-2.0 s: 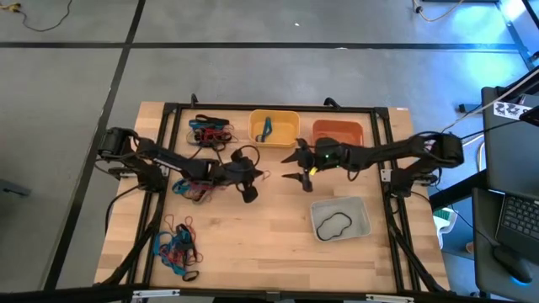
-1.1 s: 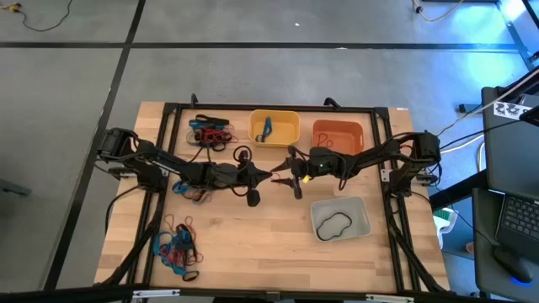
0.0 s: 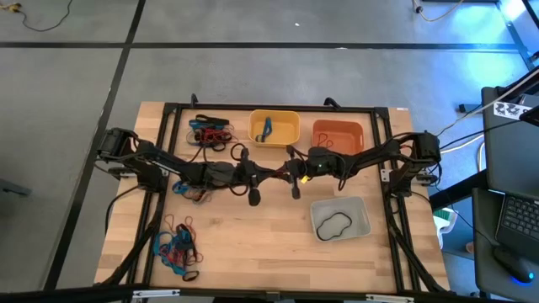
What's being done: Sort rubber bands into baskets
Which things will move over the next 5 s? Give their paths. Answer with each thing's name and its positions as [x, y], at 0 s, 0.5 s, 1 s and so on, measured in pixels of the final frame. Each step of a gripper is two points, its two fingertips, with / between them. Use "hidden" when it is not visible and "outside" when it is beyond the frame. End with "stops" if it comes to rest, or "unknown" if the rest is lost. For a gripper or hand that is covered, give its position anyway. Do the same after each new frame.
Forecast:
red rubber band: [279, 175] [287, 163] [321, 136] [327, 136] hidden [328, 144] hidden hidden hidden hidden hidden
robot's left gripper: [274, 172]/[275, 174] [260, 171]/[262, 179] [259, 172]/[261, 179] [258, 172]/[260, 179] [258, 172]/[260, 179] [256, 173]/[258, 180] [240, 158]/[244, 164] [225, 185]/[226, 192] [225, 183]/[226, 188] [228, 186]/[228, 186] [239, 183]/[239, 183]
robot's right gripper: [269, 175]/[269, 175] [286, 156]/[286, 155] [325, 121]/[325, 120] [326, 121]/[327, 121] [325, 131]/[326, 130] [325, 136]/[332, 126] [308, 152]/[313, 140] [303, 166]/[306, 152] [302, 166]/[305, 152] [299, 168]/[302, 154] [298, 170]/[299, 156]

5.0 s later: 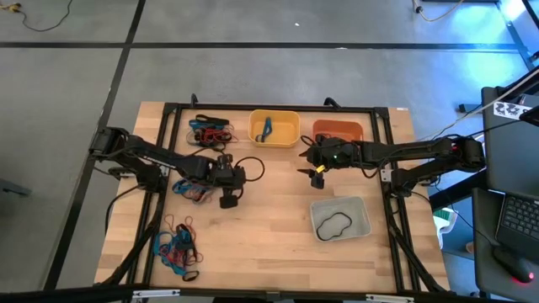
red rubber band: [216, 188] [221, 188] [223, 188] [224, 189] hidden [265, 191] [275, 188] [282, 188] [279, 189] [279, 198] [280, 205]
robot's left gripper: [239, 183]/[239, 183] [244, 181]/[244, 186] [237, 184]/[238, 192] [236, 191]/[236, 194] [244, 192]/[244, 192] [265, 191]/[265, 191] [277, 182]/[277, 182] [280, 181]/[280, 181] [280, 181]/[280, 181] [279, 180]/[279, 180] [274, 187]/[274, 187]
robot's right gripper: [298, 170]/[299, 156] [296, 171]/[297, 157] [295, 171]/[297, 157] [295, 171]/[297, 157] [295, 171]/[297, 157] [295, 171]/[297, 157] [291, 171]/[293, 158] [280, 179]/[279, 165] [273, 185]/[272, 171] [280, 188]/[278, 173] [285, 203]/[281, 190]

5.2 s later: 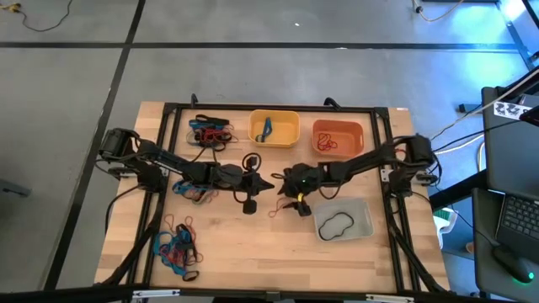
red rubber band: [280, 207] [279, 207] [277, 206] [277, 200] [283, 189] [299, 173] [317, 155] [336, 137] [336, 141] stops
robot's right gripper: [282, 207]/[278, 195] [283, 205]/[280, 194] [281, 199]/[281, 196] [283, 190]/[283, 190] [288, 181]/[288, 181] [300, 167]/[300, 167] [320, 139]/[320, 139] [340, 116]/[340, 116] [340, 127]/[340, 127] [337, 134]/[339, 132] [331, 133]/[340, 123]

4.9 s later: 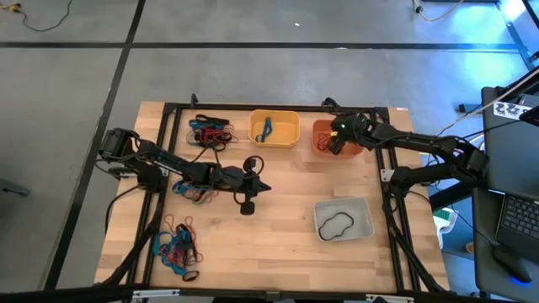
red rubber band: [206, 193] [206, 193] [206, 193] [206, 193] [206, 193] [215, 190] [237, 183] [258, 176] [266, 175] [269, 175] [272, 175]
robot's left gripper: [271, 189]/[271, 189] [266, 182]/[266, 186] [233, 182]/[234, 189] [224, 184]/[225, 190] [221, 183]/[222, 189] [222, 187]/[222, 188] [233, 183]/[233, 184] [259, 174]/[259, 174] [271, 171]/[271, 171] stops
robot's right gripper: [332, 134]/[341, 125] [320, 137]/[329, 126] [303, 160]/[307, 146] [299, 163]/[303, 148] [296, 164]/[299, 150] [296, 164]/[299, 150] [295, 165]/[298, 150] [292, 171]/[293, 156] [274, 180]/[272, 165] [269, 181]/[267, 167] [267, 175]/[267, 174]

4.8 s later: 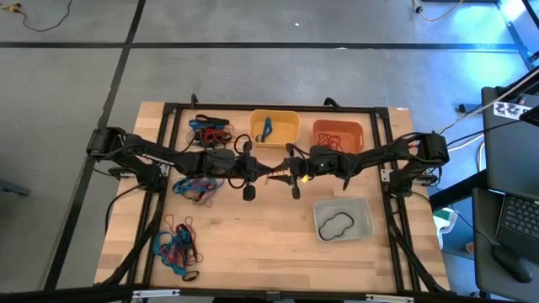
red rubber band: [271, 175] [273, 172] [285, 161] [311, 142] [317, 141] stops
robot's left gripper: [274, 171]/[274, 171] [273, 168]/[273, 174] [258, 167]/[258, 175] [248, 171]/[249, 179] [247, 171]/[248, 179] [247, 171]/[248, 179] [242, 171]/[244, 181] [220, 184]/[223, 192] [213, 190]/[215, 196] stops
robot's right gripper: [268, 177]/[267, 173] [267, 174]/[267, 174] [279, 159]/[279, 159] [318, 134]/[318, 134] [330, 130]/[330, 129] [328, 138]/[332, 133] [317, 144]/[323, 134] [300, 164]/[303, 151] stops

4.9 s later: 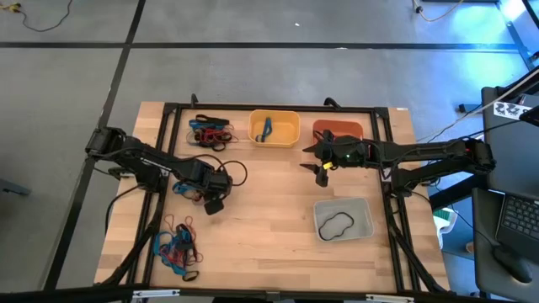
red rubber band: [200, 194] [202, 196] [205, 197] [254, 200] [271, 192] [276, 189] [276, 189] [276, 190] [275, 189] [281, 182] [291, 174]
robot's left gripper: [213, 192]/[214, 194] [215, 194]/[215, 194] [224, 194]/[224, 195] [251, 194]/[251, 194] [266, 182]/[266, 183] [272, 183]/[272, 183] [279, 182]/[279, 183] [280, 181]/[280, 181] [280, 181]/[280, 182] [273, 175]/[273, 184] [259, 180]/[260, 190]
robot's right gripper: [300, 164]/[303, 151] [301, 164]/[303, 151] [299, 166]/[302, 153] [289, 172]/[291, 159] [279, 188]/[277, 169] [277, 195]/[273, 176] [275, 196]/[271, 177] [274, 191]/[271, 183] [271, 183]/[271, 182] [277, 173]/[277, 173] [301, 149]/[302, 149]

